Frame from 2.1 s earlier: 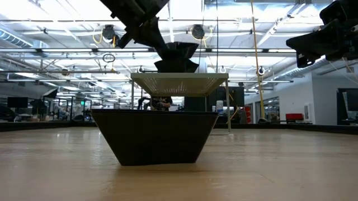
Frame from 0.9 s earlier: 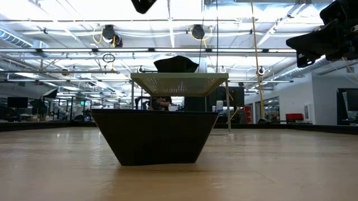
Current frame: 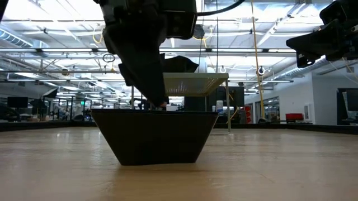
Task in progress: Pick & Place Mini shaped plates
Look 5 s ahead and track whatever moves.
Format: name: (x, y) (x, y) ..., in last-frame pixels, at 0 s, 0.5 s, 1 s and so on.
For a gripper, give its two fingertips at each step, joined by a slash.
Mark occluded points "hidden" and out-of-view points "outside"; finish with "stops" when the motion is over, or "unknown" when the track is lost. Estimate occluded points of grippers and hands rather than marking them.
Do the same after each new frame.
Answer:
black square mini bowl: (156, 136) (156, 136) (140, 134) (133, 133) (133, 133) (136, 133) (158, 108) (189, 13) (183, 38) (176, 63) (176, 64)
robot's left gripper: (160, 101)/(159, 94) (136, 109)/(132, 98) (128, 113)/(126, 110) (150, 107)/(146, 108) (157, 106)/(150, 108) (159, 120)/(152, 124) (161, 117)/(161, 117) outside (166, 29)/(167, 28) (165, 49)/(167, 48) (170, 27)/(171, 25)

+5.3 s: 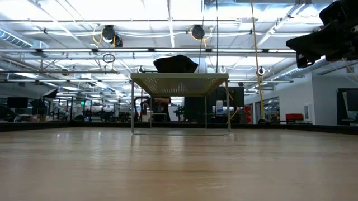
robot's left gripper: outside outside outside outside (76, 12)/(73, 10) stops

